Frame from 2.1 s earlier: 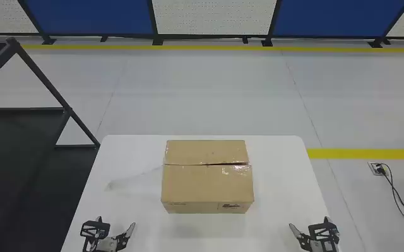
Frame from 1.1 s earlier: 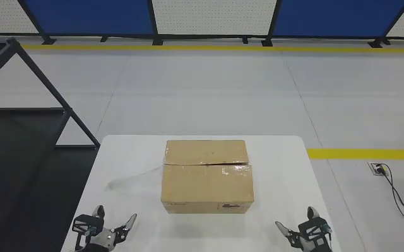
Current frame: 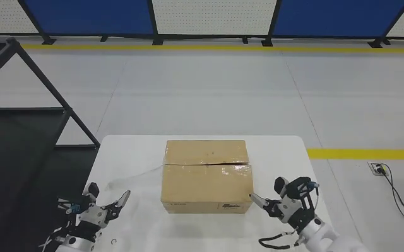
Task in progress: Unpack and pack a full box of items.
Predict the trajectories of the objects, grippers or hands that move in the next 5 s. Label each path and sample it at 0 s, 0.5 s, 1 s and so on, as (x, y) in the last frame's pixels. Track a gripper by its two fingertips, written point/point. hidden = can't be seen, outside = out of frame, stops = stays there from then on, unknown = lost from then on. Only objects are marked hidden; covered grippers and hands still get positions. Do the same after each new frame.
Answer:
brown cardboard box: (208, 176) (208, 176) (208, 176) (208, 176) (208, 178) (207, 183) stops
robot's left gripper: (91, 184)/(131, 193) (97, 180)/(136, 189) (102, 173)/(139, 181) (101, 174)/(137, 181) (101, 174)/(137, 181) (101, 174)/(137, 181) (101, 174)/(137, 181) (101, 174)/(137, 181) (101, 174)/(137, 181) (101, 174)/(137, 181) (101, 165)/(138, 173)
robot's right gripper: (249, 196)/(279, 180) (250, 184)/(271, 172) (245, 177)/(259, 170) (251, 175)/(250, 169) (260, 208)/(249, 186) (249, 248)/(243, 217) (235, 242)/(240, 219) (232, 243)/(238, 220) (246, 248)/(245, 210) (246, 201)/(250, 182) (243, 167)/(249, 170)

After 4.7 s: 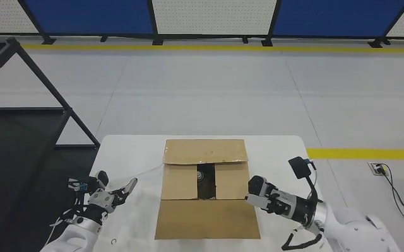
brown cardboard box: (206, 185) (206, 185) (206, 185) (206, 185) (206, 183) (206, 181) (206, 177) (206, 176) (206, 176) (206, 177) (206, 180)
robot's left gripper: (101, 173)/(138, 180) (99, 165)/(136, 170) (99, 165)/(136, 170) (94, 168)/(131, 170) (93, 168)/(131, 171) (93, 168)/(131, 171) (96, 168)/(133, 172) stops
robot's right gripper: (246, 199)/(250, 182) (242, 159)/(251, 167) (241, 156)/(249, 167) (236, 145)/(240, 159) (228, 125)/(233, 139) (227, 123)/(233, 137) (225, 108)/(232, 127) (227, 103)/(231, 127) (225, 105)/(231, 129) (229, 103)/(234, 129) (226, 106)/(234, 132)

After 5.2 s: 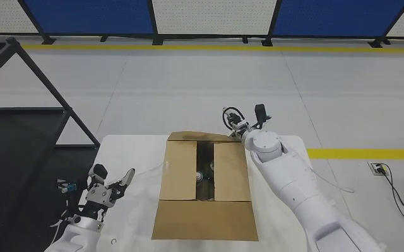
robot's left gripper: (98, 166)/(135, 171) (98, 166)/(135, 171) (89, 169)/(125, 175) (87, 171)/(124, 179) (90, 173)/(127, 184) (90, 173)/(127, 184) (90, 173)/(127, 184) (76, 175)/(115, 182) (72, 176)/(111, 182) (75, 174)/(114, 182) (84, 176)/(120, 185)
robot's right gripper: (224, 108)/(233, 133) (219, 98)/(224, 122) (196, 124)/(206, 142) (191, 134)/(203, 150) (185, 152)/(202, 168) (179, 150)/(196, 166) (172, 144)/(188, 159) (145, 140)/(166, 153) (131, 143)/(155, 156) (124, 155)/(148, 166) (119, 159)/(145, 168)

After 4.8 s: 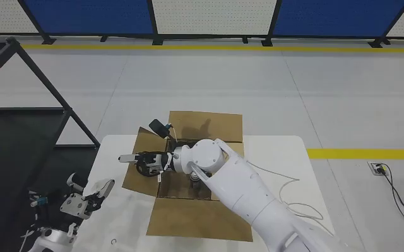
robot's left gripper: (78, 174)/(115, 182) (90, 175)/(128, 184) (95, 178)/(132, 187) (105, 180)/(140, 193) (115, 182)/(148, 201) (109, 178)/(142, 197) (102, 178)/(135, 199) (105, 172)/(134, 202) (116, 174)/(144, 200) (134, 170)/(159, 178) (134, 178)/(156, 177)
robot's right gripper: (120, 158)/(145, 168) (118, 159)/(143, 168) (126, 148)/(149, 156) (132, 149)/(154, 156) (134, 149)/(156, 156) (136, 149)/(157, 155) (142, 149)/(162, 156) (165, 146)/(182, 150) (168, 149)/(184, 153) (187, 158)/(197, 154) (190, 160)/(199, 155)

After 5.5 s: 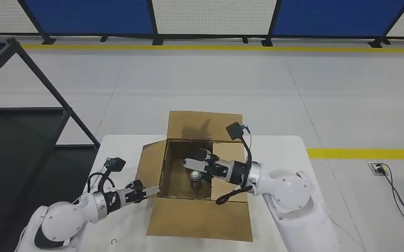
robot's left gripper: (140, 186)/(160, 188) (139, 182)/(156, 185) (152, 170)/(167, 172) (166, 169)/(184, 172) (178, 172)/(199, 176) (208, 176)/(234, 177) (210, 176)/(235, 178) (217, 167)/(244, 172) (232, 156)/(259, 161) (236, 155)/(264, 162) (253, 154)/(283, 160)
robot's right gripper: (185, 163)/(196, 157) (185, 164)/(196, 158) (207, 171)/(211, 160) (219, 175)/(220, 164) (231, 173)/(229, 161) (273, 180)/(264, 168) (274, 181)/(264, 169) (277, 197)/(266, 178) (276, 195)/(267, 178) (275, 203)/(265, 184) (279, 205)/(272, 189)

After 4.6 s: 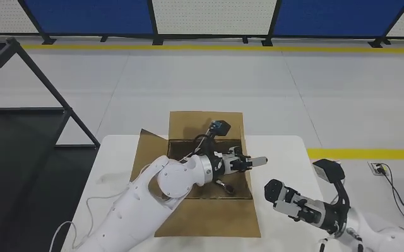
robot's left gripper: (239, 154)/(268, 160) (256, 152)/(286, 158) (260, 151)/(290, 155) (255, 145)/(284, 151) (240, 144)/(270, 153) (230, 139)/(259, 143) (192, 145)/(216, 143) (185, 145)/(207, 140) (151, 161)/(165, 147) (143, 169)/(153, 151) (146, 170)/(154, 152)
robot's right gripper: (275, 206)/(266, 187) (276, 200)/(273, 188) (272, 194)/(270, 186) (273, 178)/(280, 180) (269, 175)/(276, 178) (260, 175)/(271, 179) (272, 164)/(279, 175) (267, 166)/(275, 176) (265, 165)/(273, 178) (262, 167)/(270, 180) (262, 167)/(271, 181)

